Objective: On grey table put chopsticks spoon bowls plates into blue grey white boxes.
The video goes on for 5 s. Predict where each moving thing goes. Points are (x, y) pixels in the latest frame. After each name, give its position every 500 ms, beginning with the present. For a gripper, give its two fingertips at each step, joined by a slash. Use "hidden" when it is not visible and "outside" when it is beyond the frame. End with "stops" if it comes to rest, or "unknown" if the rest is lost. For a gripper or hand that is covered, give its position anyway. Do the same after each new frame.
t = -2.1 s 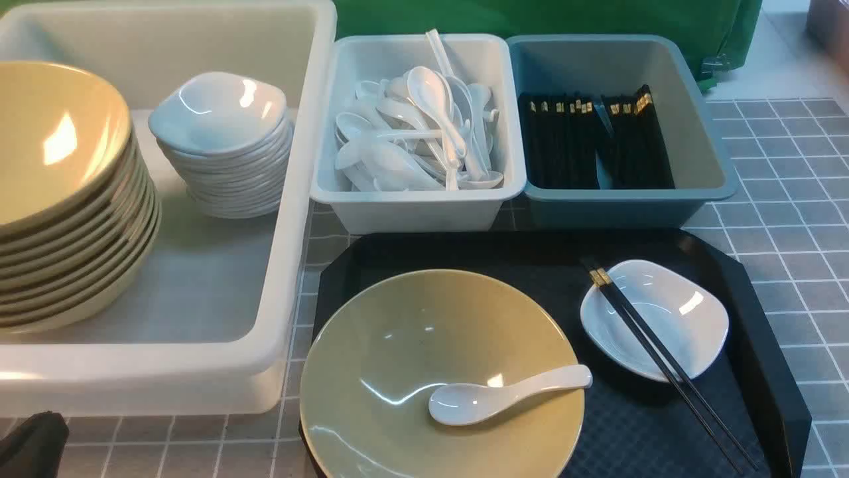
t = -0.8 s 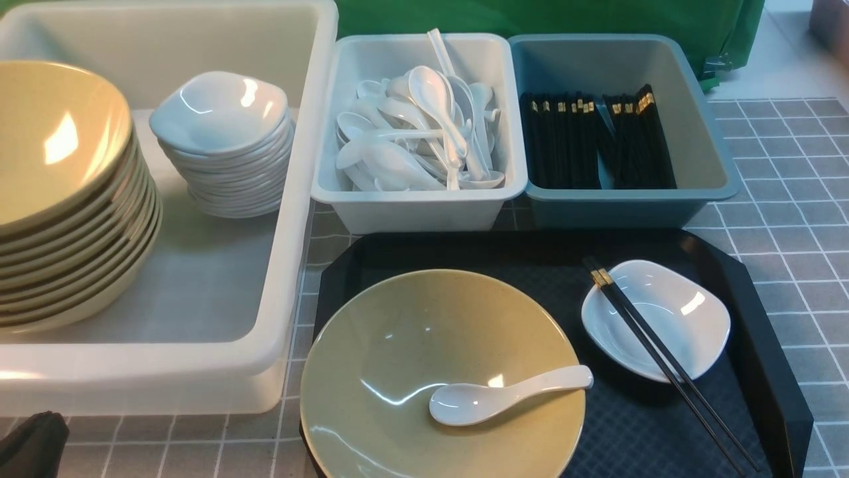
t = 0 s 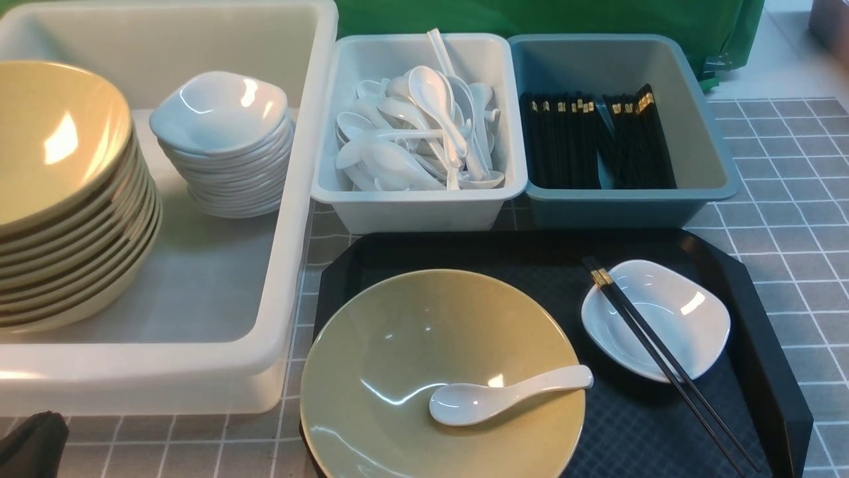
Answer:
black chopsticks with gold bands: (670, 365) (670, 365) (670, 365) (670, 365) (670, 365) (670, 365) (670, 365) (677, 346) (661, 232) (628, 121) (618, 117)
robot's left gripper: (52, 426)/(52, 426) (54, 415)/(54, 415) (41, 371)/(41, 371) (59, 324)/(59, 324) (112, 303)/(112, 303) (400, 294)/(400, 294) (444, 316)/(444, 316) (450, 308)/(450, 308) (440, 226)/(440, 226) (478, 151)/(478, 151) (474, 186)/(474, 186)
robot's right gripper: outside outside outside outside (799, 320)/(802, 318) (671, 311)/(691, 296) (626, 341)/(662, 317) (643, 350)/(649, 346) (628, 216)/(634, 212) (601, 86)/(607, 84) (595, 64)/(599, 66)

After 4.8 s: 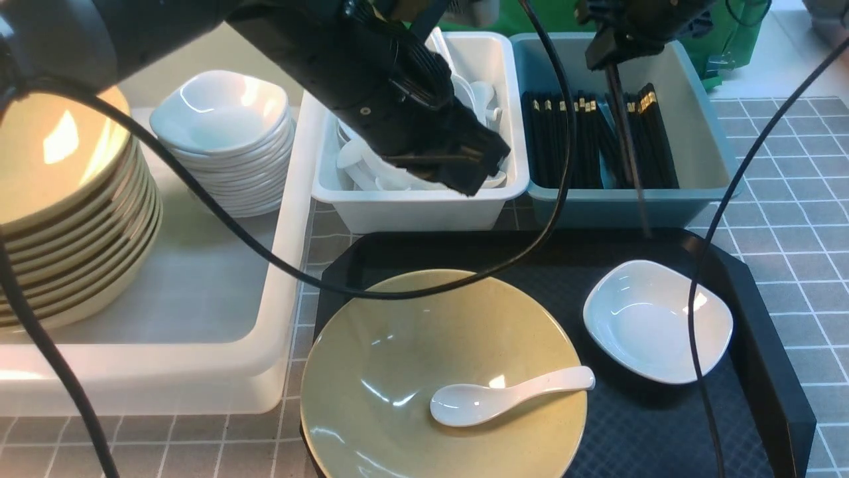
black chopsticks with gold bands: (621, 113) (615, 121) (602, 135) (594, 143) (594, 143) (594, 143) (594, 143) hidden hidden hidden hidden
white soup spoon: (503, 397) (503, 397) (503, 397) (503, 397) (503, 397) (503, 397) (503, 397) (503, 397) (499, 367) (482, 299) (447, 183)
robot's left gripper: (475, 183)/(475, 183) (474, 185)/(474, 185) (471, 194)/(471, 194) (430, 160)/(430, 160) (222, 232)/(222, 232) (203, 280)/(203, 280) (240, 337)/(240, 337) (274, 340)/(274, 340) (285, 325)/(285, 325) (252, 320)/(252, 320) (290, 295)/(290, 295)
robot's right gripper: (591, 63)/(596, 63) (599, 71)/(604, 74) (606, 52)/(645, 71) (580, 16)/(605, 23) (522, 30)/(526, 31) outside (550, 234)/(552, 230) (525, 413)/(518, 368) (529, 418)/(518, 377) (478, 228)/(480, 206) (424, 71)/(446, 60)

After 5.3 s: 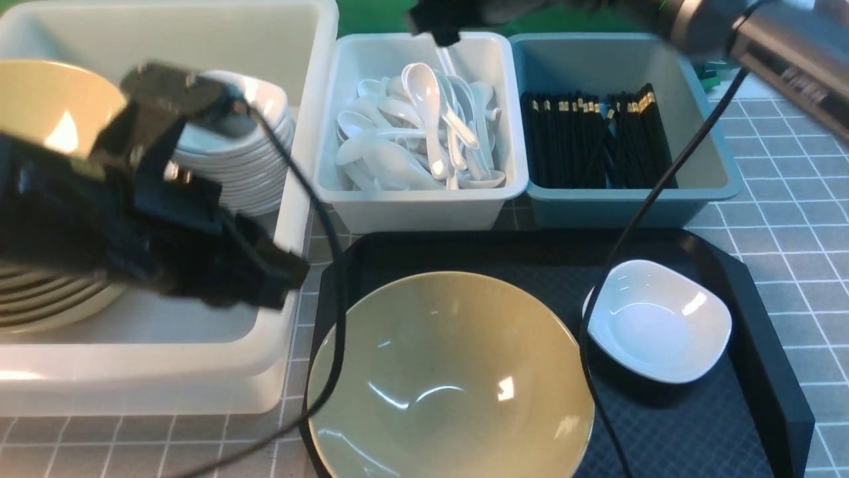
large yellow bowl: (450, 389) (450, 389) (471, 384) (419, 244) (79, 52) (2, 108) (6, 131) stops
small white dish: (655, 320) (655, 320) (655, 320) (655, 320) (655, 320) (655, 320) (655, 320) (655, 320) (655, 320) (657, 327) (541, 245)
robot's left gripper: (297, 274)/(299, 275) (384, 215)/(419, 250) (413, 285)/(439, 316) (376, 182)/(378, 184) outside outside outside (290, 130)/(350, 147) (579, 269)/(629, 302) (587, 300)/(625, 325) (580, 193)/(581, 194)
robot's right gripper: (430, 20)/outside (533, 66)/(557, 46) (661, 164)/(669, 157) (635, 233)/(641, 225) (564, 259)/(569, 250) (560, 254)/(565, 245) (560, 254)/(565, 244) (654, 240)/(662, 229) outside outside (838, 317)/outside

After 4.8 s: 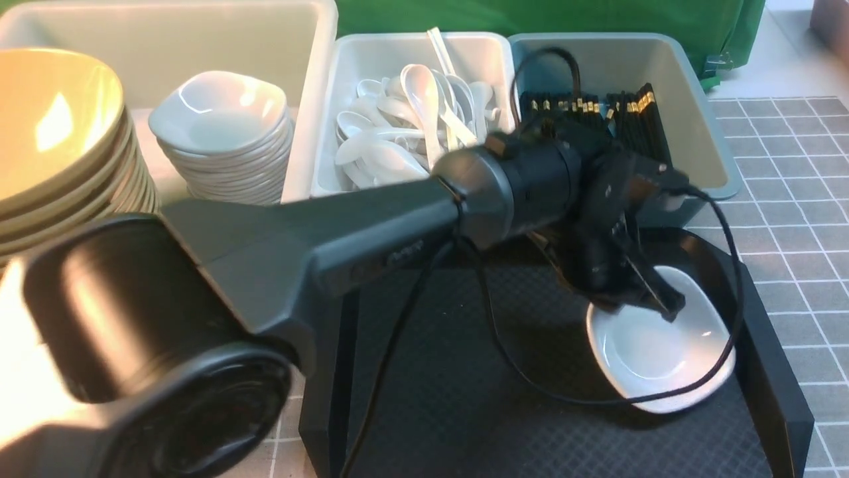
small white dish: (661, 339) (362, 105) (235, 42) (223, 92) (219, 109) stops
robot's left gripper: (614, 301)/(618, 304) outside (145, 9)/(146, 9) (173, 67)/(188, 69) (128, 1)/(193, 14) outside outside outside stops
robot's right gripper: outside (656, 299)/(659, 294) (551, 321)/(554, 315) (565, 316)/(568, 310) (568, 309)/(571, 304) (563, 295)/(566, 288) (630, 232)/(636, 222) (749, 216)/(757, 203) (749, 214)/(757, 201) (761, 264)/(765, 256) outside

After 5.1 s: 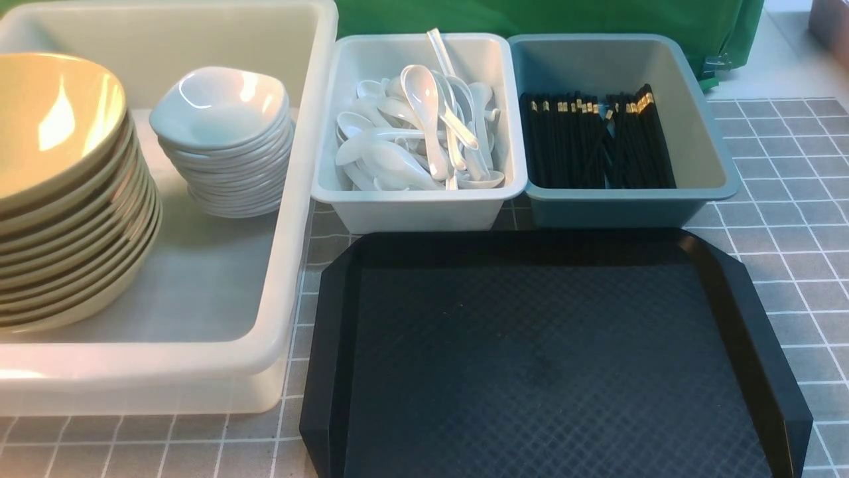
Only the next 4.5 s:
robot's left gripper: outside outside outside outside (9, 362)/(9, 362) (44, 427)/(44, 427) stops

